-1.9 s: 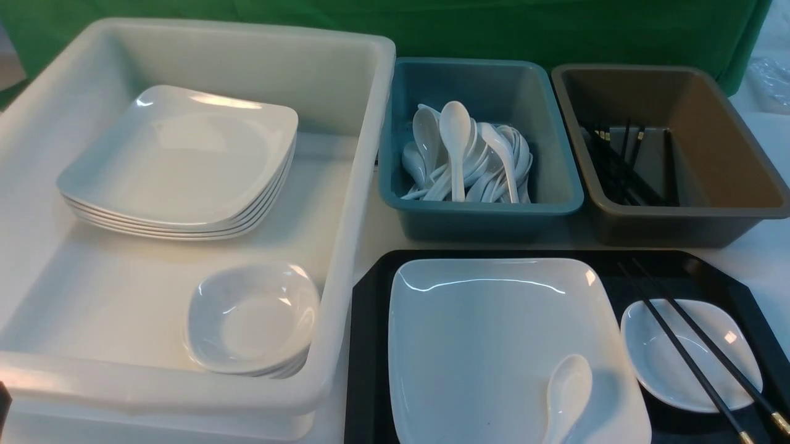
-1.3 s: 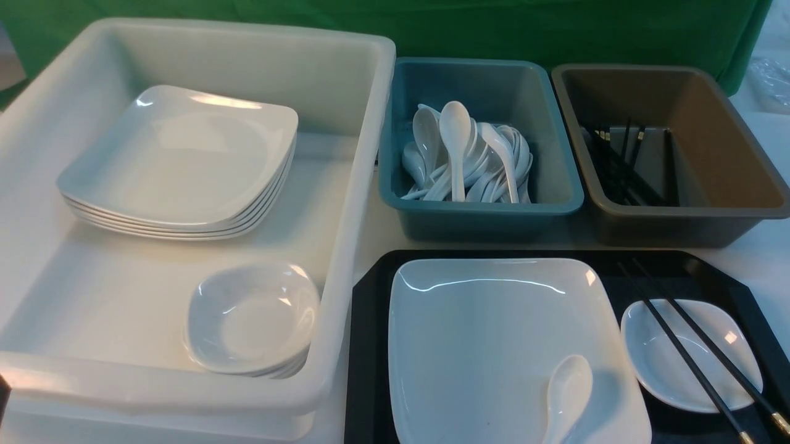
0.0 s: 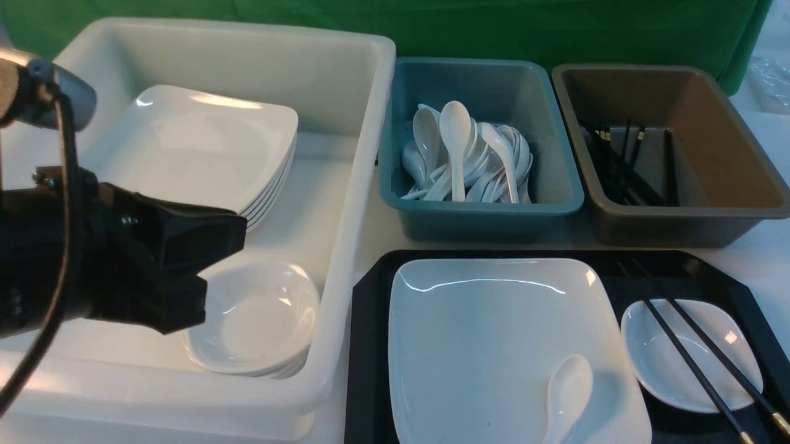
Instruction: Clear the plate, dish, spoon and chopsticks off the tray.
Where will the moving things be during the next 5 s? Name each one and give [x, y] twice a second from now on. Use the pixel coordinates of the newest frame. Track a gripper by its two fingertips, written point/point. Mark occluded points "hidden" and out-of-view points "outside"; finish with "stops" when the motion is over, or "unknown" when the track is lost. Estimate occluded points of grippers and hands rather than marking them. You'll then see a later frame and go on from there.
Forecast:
black chopstick: [685, 355] [685, 355] [685, 355] [685, 355] [686, 356] [695, 355] [691, 342] [673, 68] [634, 166] [642, 166] [649, 166]
black chopstick: [712, 347] [712, 347] [712, 347] [712, 347] [709, 349] [701, 352] [697, 338] [680, 67] [637, 166] stops
robot's left gripper: [236, 229]/[237, 230] [233, 218]/[235, 219] [232, 290]/[233, 292] [205, 313]/[206, 315] [205, 313]/[206, 315] [204, 314]/[205, 316] [203, 305]/[204, 307] [128, 73]/[130, 75] [148, 107]/[149, 109] [190, 219]/[191, 221] [200, 248]/[201, 250]
robot's right gripper: outside outside [711, 353]/[750, 338] [679, 377]/[736, 358] [681, 372]/[720, 359] [695, 372]/[712, 366] [699, 362]/[712, 355] [662, 67]/[676, 67] [627, 93]/[667, 101] [705, 170]/[738, 155] [701, 427]/[727, 377]

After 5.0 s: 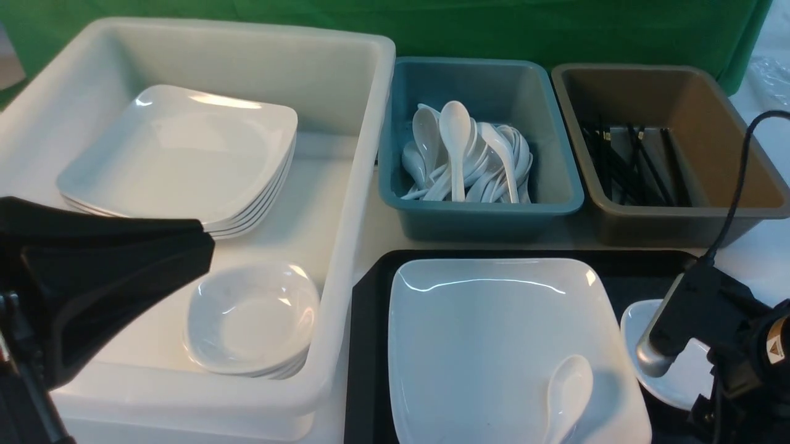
small white dish: [691, 355] [689, 352] [524, 269] [360, 187] [279, 199] [255, 274] [247, 305] stops
robot's left gripper: [200, 248]/[201, 250] [202, 249]/[203, 252] [205, 267]/[207, 269] [60, 216]/[62, 218] outside outside outside [124, 338]/[125, 340] [463, 406]/[465, 408] [542, 432]/outside [534, 419]/outside
robot's right gripper: [701, 427]/[727, 377] [678, 417]/[693, 374] [689, 375]/[691, 370] [491, 216]/[495, 208] [202, 270]/[204, 262] [223, 330]/[227, 312] [260, 307]/[279, 240] [583, 222]/[593, 211] outside outside outside

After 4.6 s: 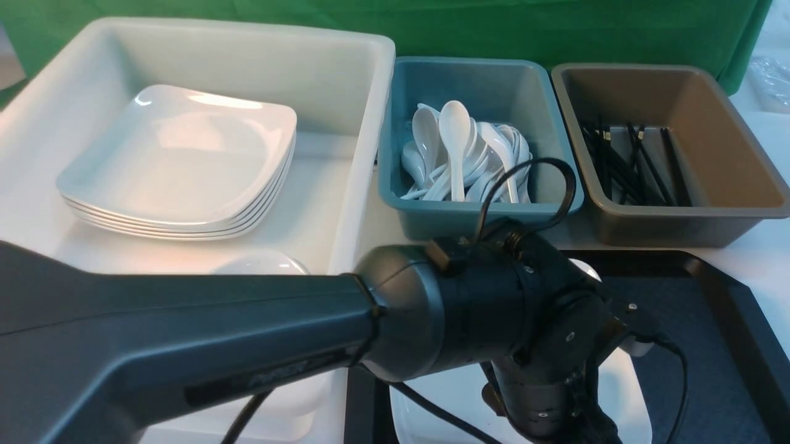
white soup spoon: hidden hidden hidden hidden [585, 183] [459, 128] [438, 137] stops
robot's left gripper: [537, 430]/outside [537, 425]/outside [537, 419]/outside [535, 430]/outside [577, 182]/[589, 191] [463, 69]/[498, 89] [513, 173]/[520, 186] [434, 431]/outside [442, 421]/outside [438, 433]/outside [439, 433]/outside

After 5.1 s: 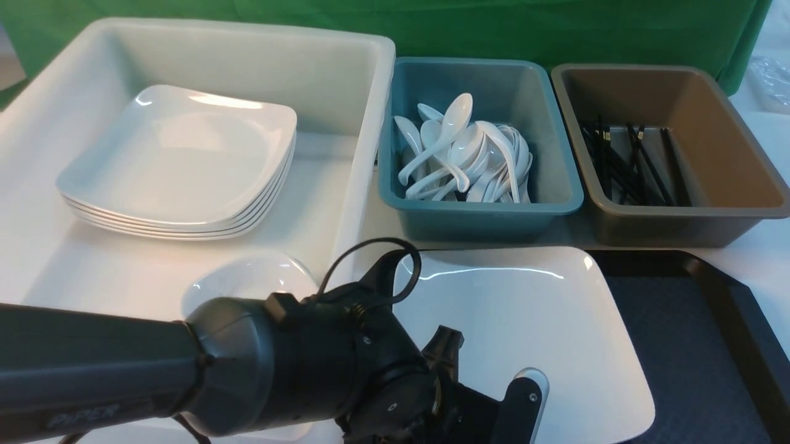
white square plate: [516, 347] [506, 313] [450, 198] [388, 102] [288, 127] [188, 151] [181, 154] stops
robot's left gripper: [443, 432]/outside [499, 441]/outside [500, 383]/[499, 389] [300, 152]/[301, 157] [195, 160]/[197, 163] [213, 196]/[214, 199] [204, 173]/[230, 220] [190, 44]/[226, 65] [85, 188]/[85, 188] [125, 253]/[125, 253] [124, 253]/[125, 254]

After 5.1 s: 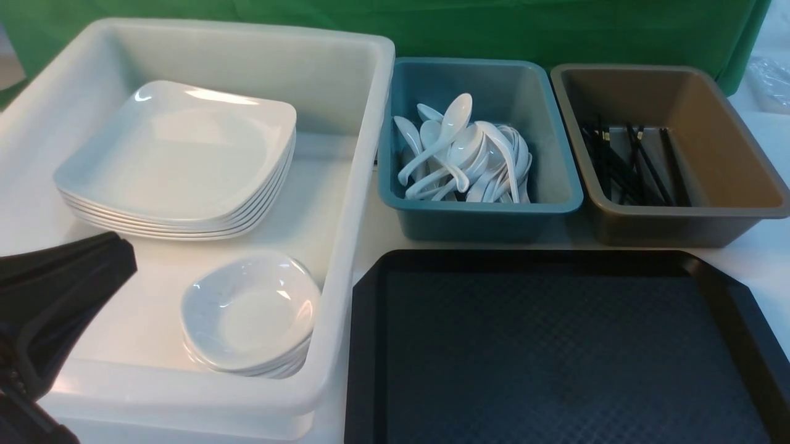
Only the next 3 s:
robot's left gripper: [124, 253]/[125, 254] [124, 253]/[125, 254] [124, 253]/[125, 254] [93, 229]/[94, 229] outside outside outside

